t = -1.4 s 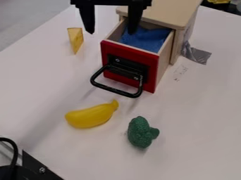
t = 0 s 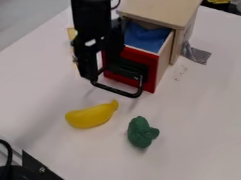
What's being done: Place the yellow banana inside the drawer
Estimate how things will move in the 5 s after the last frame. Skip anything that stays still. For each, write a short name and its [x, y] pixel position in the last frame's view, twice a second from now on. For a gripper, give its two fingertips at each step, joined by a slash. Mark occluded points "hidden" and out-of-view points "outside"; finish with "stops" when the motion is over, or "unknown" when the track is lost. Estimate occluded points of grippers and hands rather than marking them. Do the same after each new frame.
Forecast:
yellow banana: [92, 116] [92, 116] [92, 116] [101, 115] stops
black robot gripper: [92, 80]/[114, 69] [94, 103]/[114, 89] [94, 110]/[113, 97] [82, 116]/[101, 101] [81, 114]/[102, 98] [82, 112]/[106, 96] [81, 112]/[104, 97] [80, 115]/[101, 100] [80, 119]/[100, 105] [82, 123]/[99, 108] [85, 120]/[98, 109]

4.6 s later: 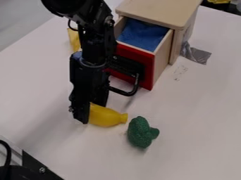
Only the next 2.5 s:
yellow banana: [102, 114] [104, 111] [117, 89] [142, 55] [157, 41] [158, 29]
black robot gripper: [82, 122]/[98, 109] [85, 116]/[98, 106] [95, 94]/[111, 84] [119, 59]/[138, 50] [137, 44]/[154, 36] [140, 31]/[156, 24]

